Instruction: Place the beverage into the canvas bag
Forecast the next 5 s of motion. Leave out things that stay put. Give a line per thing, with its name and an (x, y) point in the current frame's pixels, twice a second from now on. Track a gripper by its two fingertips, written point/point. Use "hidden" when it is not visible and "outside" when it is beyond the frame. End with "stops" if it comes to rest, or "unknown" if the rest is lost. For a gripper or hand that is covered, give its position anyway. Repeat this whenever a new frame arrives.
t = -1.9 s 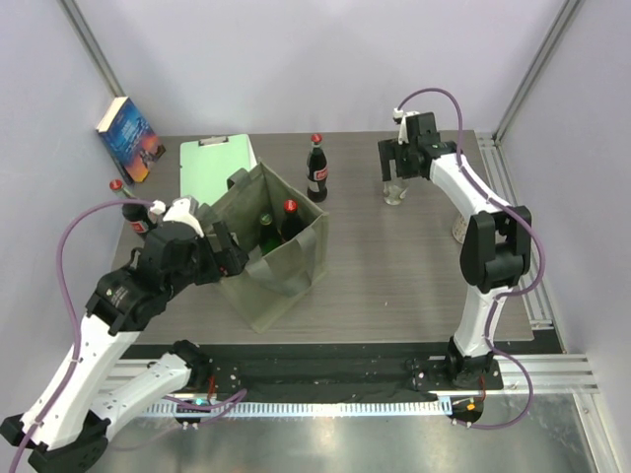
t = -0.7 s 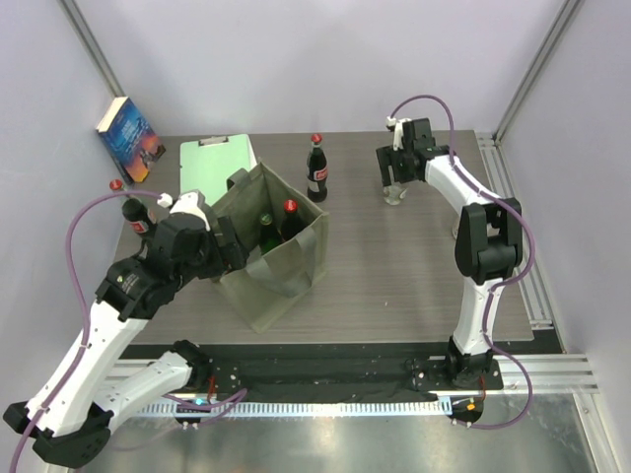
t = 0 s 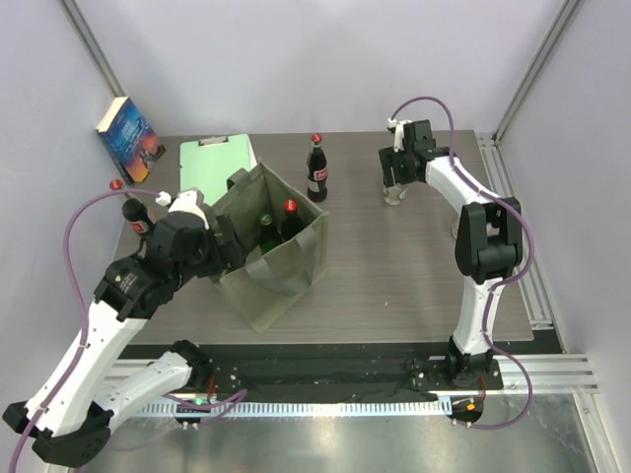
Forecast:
clear glass bottle: (395, 186) (400, 202) (396, 168) (334, 151) (277, 177) (253, 203) (250, 213) (246, 222) (246, 234) (246, 247) (246, 250)
robot's left gripper: (212, 257)/(245, 250) (206, 251)/(241, 243) (226, 250)/(237, 248) (232, 249)/(233, 249) (232, 250)/(232, 249) (231, 250)/(231, 250) (231, 250)/(231, 250) (231, 251)/(232, 251) stops
robot's right gripper: (386, 183)/(407, 178) (391, 199)/(414, 194) (384, 164)/(411, 157) (332, 146)/(360, 133) (275, 176)/(299, 158) (245, 200)/(267, 180) (241, 212)/(261, 192) (239, 223)/(256, 203) (238, 227)/(254, 206) (240, 238)/(253, 217) (238, 237)/(252, 216)

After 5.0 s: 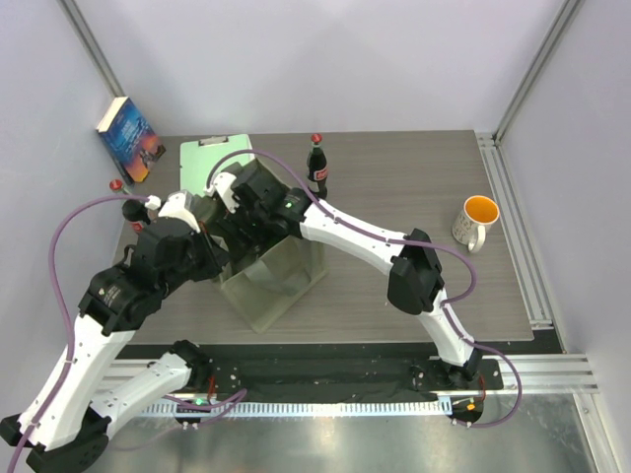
robot's left gripper: (228, 255)/(229, 255) (228, 255)/(228, 255) (228, 255)/(228, 255) (228, 255)/(228, 255) (227, 255)/(227, 255) (227, 256)/(227, 255) (227, 256)/(227, 255) (213, 258)/(237, 252) (206, 256)/(237, 248) (208, 254)/(240, 245) (211, 253)/(243, 245)
robot's right gripper: (238, 237)/(252, 216) (238, 237)/(251, 216) (237, 237)/(251, 216) (237, 237)/(251, 216) (237, 236)/(251, 214) (230, 216)/(248, 193) (228, 207)/(247, 184) (262, 146)/(290, 125) (322, 129)/(349, 118) (307, 155)/(329, 144) (303, 153)/(322, 143)

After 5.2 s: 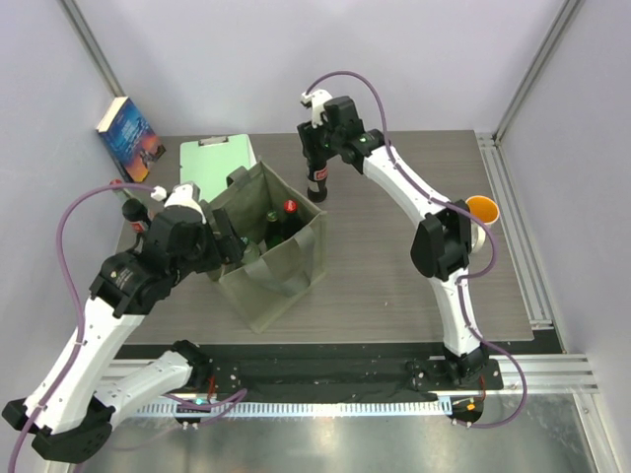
cola bottle with red cap: (317, 171) (324, 175) (340, 187) (354, 203) (355, 208) (354, 208) (359, 209) (368, 197) (353, 163) (327, 150) (303, 164)
robot's right gripper: (304, 154)/(320, 145) (313, 155)/(323, 149) (336, 158)/(345, 153) (347, 177)/(356, 173) (343, 178)/(360, 170) (343, 188)/(361, 179) (349, 187)/(359, 182) (360, 180)/(370, 175) (360, 110)/(373, 104) (292, 131)/(304, 120) (269, 121)/(281, 109)

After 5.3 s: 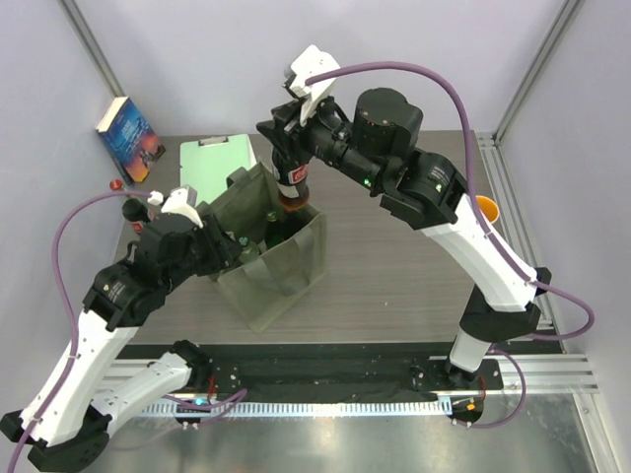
cola bottle with red cap: (290, 171) (267, 190) (258, 215) (260, 230) (265, 246) (268, 253) (271, 259) stops
robot's left gripper: (223, 251)/(240, 247) (230, 249)/(231, 249) (230, 250)/(230, 249) (228, 250)/(228, 250) (227, 252)/(227, 252) (226, 253)/(226, 252) (227, 253)/(227, 253) (228, 253)/(228, 253) (227, 253)/(229, 252) (200, 255)/(234, 244) (163, 222)/(205, 206)
robot's right gripper: (258, 124)/(270, 112) (233, 145)/(243, 134) (227, 186)/(235, 175) (233, 209)/(240, 199) (244, 226)/(250, 217) (252, 234)/(258, 225) (257, 242)/(264, 233) (250, 238)/(259, 227) (242, 220)/(254, 207) (255, 200)/(269, 188) (310, 183)/(329, 174)

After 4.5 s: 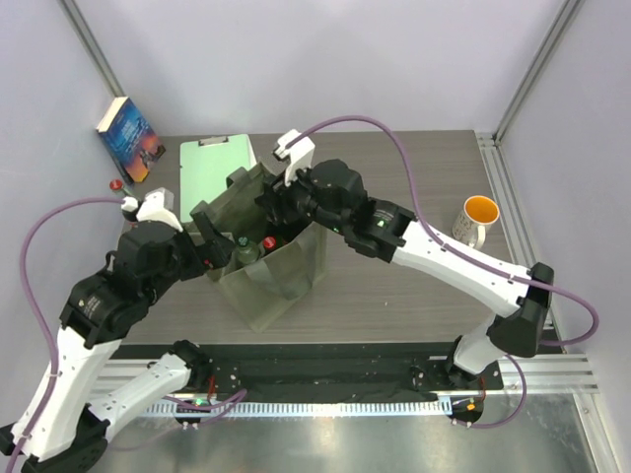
cola bottle with red cap: (142, 220) hidden (142, 220) (142, 220) (142, 220) (142, 220) (142, 220) (142, 220) (142, 220) (144, 223) (148, 234)
robot's left gripper: (197, 254)/(233, 243) (160, 220)/(203, 203) (123, 209)/(166, 187) (101, 225)/(132, 198) (103, 217)/(132, 192) (108, 212)/(135, 192) (115, 208)/(134, 194) (118, 201)/(131, 193) (120, 206)/(134, 197) (124, 205)/(133, 199) (126, 206)/(135, 201)
robot's right gripper: (257, 199)/(272, 187) (315, 184)/(333, 175) (327, 208)/(345, 199) (338, 216)/(356, 207) (331, 224)/(347, 214) (325, 227)/(341, 216) (324, 227)/(339, 216) (324, 227)/(340, 216) (322, 228)/(337, 217) stops

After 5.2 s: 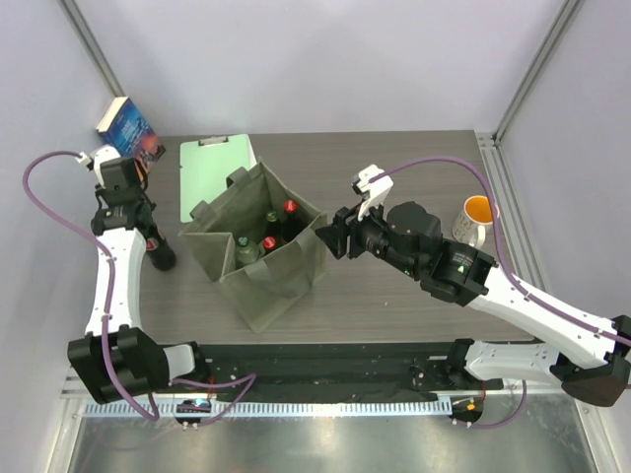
cola bottle with red cap: (149, 237) (149, 237) (151, 218) (155, 189) (166, 163) (186, 149) (189, 144) (191, 151) (204, 185) (205, 203) (204, 214)
robot's left gripper: (126, 210)/(136, 204) (128, 214)/(138, 209) (123, 181)/(134, 176) (118, 149)/(130, 143) (126, 121)/(138, 115) (145, 99)/(157, 93) (144, 93)/(157, 88) (142, 98)/(154, 93) (165, 135)/(176, 131) (171, 154)/(182, 150) (171, 176)/(182, 173)

